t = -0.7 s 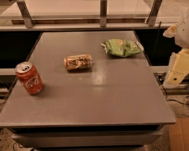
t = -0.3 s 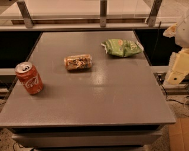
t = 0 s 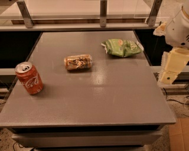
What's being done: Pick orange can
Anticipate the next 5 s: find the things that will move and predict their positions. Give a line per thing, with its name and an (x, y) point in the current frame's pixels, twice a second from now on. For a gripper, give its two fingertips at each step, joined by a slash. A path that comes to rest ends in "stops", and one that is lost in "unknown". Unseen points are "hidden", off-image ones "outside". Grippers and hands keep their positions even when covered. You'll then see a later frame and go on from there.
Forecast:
robot gripper: (163, 86)/(154, 33) (147, 86)/(134, 35) (135, 85)/(120, 37) (125, 84)/(111, 37) (115, 83)/(102, 38) (105, 79)/(94, 38) (95, 75)/(85, 38) (89, 76)/(80, 42) (86, 78)/(77, 46) (85, 79)/(77, 49) (83, 73)/(79, 56)

